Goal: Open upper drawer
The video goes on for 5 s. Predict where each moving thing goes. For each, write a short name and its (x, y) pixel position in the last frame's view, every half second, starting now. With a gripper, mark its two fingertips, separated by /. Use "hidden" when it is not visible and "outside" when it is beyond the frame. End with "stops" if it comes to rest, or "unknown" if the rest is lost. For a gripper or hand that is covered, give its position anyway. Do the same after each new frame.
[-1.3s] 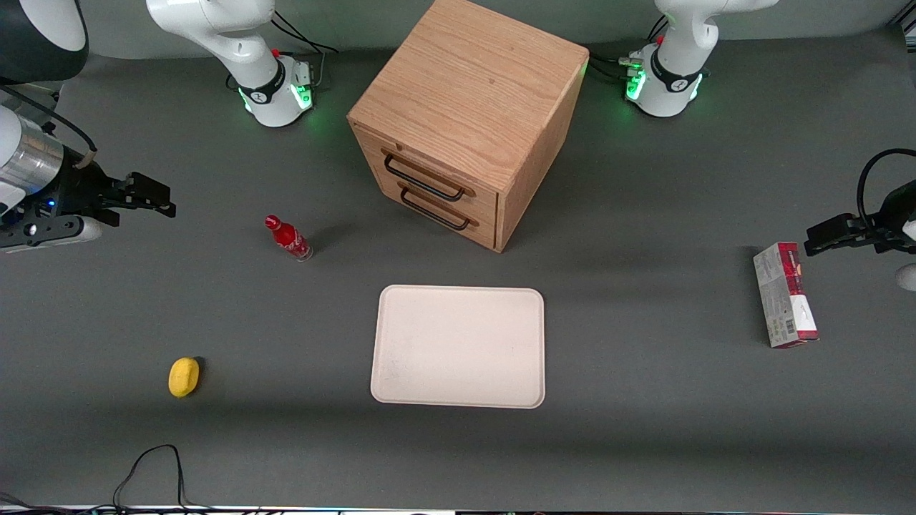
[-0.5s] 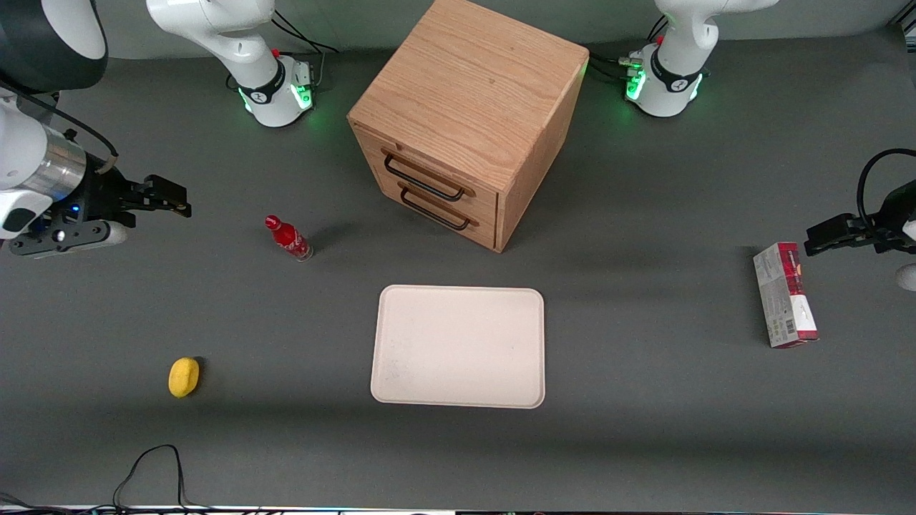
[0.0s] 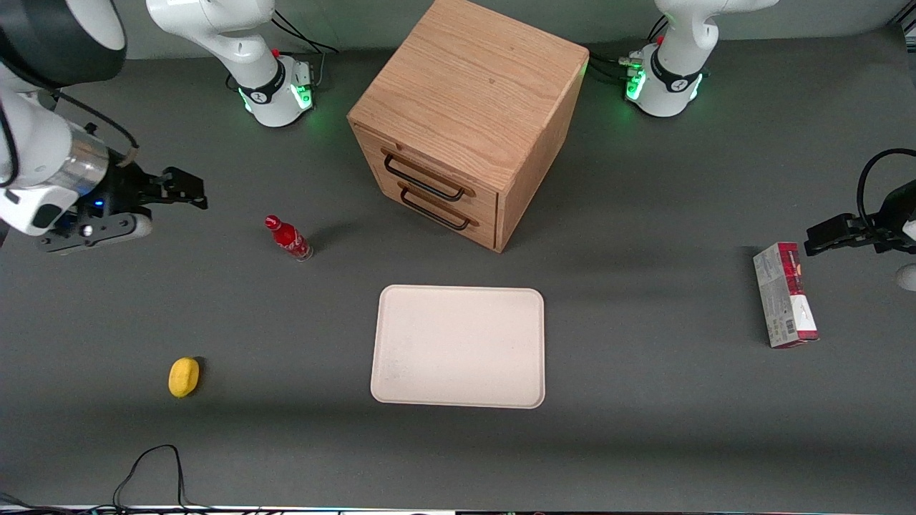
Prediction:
wooden upper drawer: (459, 134) (459, 134) (459, 134) (459, 134) (459, 134) (459, 134) (459, 134) (459, 134) (458, 136) (451, 147) (441, 162)
gripper: (154, 217)/(206, 204) (237, 220)/(282, 197) (323, 225)/(360, 192) (366, 229)/(394, 190) (394, 227)/(414, 184) (407, 224)/(424, 182) (409, 225)/(426, 183) (410, 226)/(427, 185) (407, 231)/(425, 190) (401, 241)/(419, 201) (386, 259)/(407, 220)

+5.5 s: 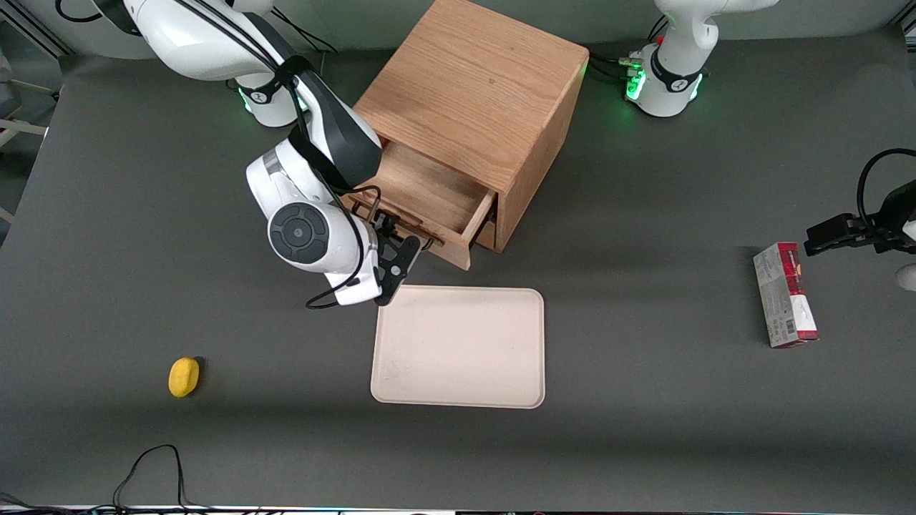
wooden upper drawer: (431, 176) (421, 190) (409, 206) (402, 216) (398, 222) (394, 227) stops
gripper: (370, 272)/(392, 233) (358, 288)/(383, 249) (338, 310)/(365, 272) (333, 326)/(360, 288) (321, 337)/(349, 299) (319, 340)/(347, 302) (318, 340)/(347, 302) (291, 340)/(323, 300) (220, 290)/(257, 250) (177, 248)/(227, 239) (147, 242)/(196, 233)

